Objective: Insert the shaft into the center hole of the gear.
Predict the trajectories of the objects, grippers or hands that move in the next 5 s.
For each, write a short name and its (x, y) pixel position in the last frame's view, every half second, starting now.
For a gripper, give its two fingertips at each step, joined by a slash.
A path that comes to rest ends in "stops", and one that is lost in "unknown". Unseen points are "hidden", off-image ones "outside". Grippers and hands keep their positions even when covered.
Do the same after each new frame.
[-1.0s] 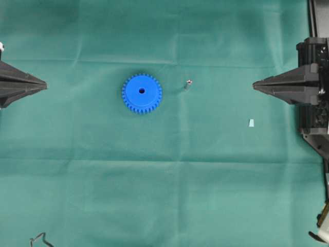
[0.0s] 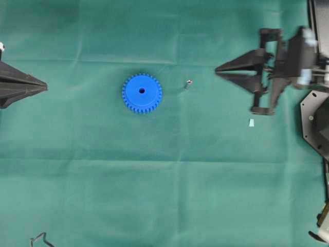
small metal shaft: (188, 84) (188, 84) (188, 84) (187, 83) (186, 82) (179, 82) (163, 82) (146, 83) (137, 83) (139, 84) (141, 85)
robot's right gripper: (215, 78)/(217, 64) (186, 98)/(191, 71) (184, 100)/(190, 74) (187, 90)/(188, 85) (184, 88)/(185, 82) (186, 80)/(187, 74) (171, 82)/(172, 76) (134, 83)/(135, 77) (135, 89)/(136, 83) (134, 90)/(135, 85) (138, 88)/(139, 82)

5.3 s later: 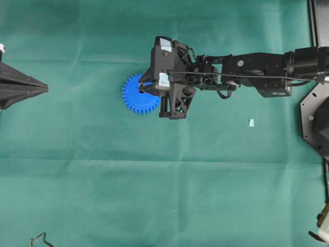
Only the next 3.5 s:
robot's right gripper: (137, 87)/(138, 81) (134, 86)/(135, 80) (134, 90)/(135, 85) (137, 92)/(138, 87) (137, 92)/(138, 87) (135, 103)/(140, 74) (138, 95)/(143, 62) (171, 90)/(176, 55)

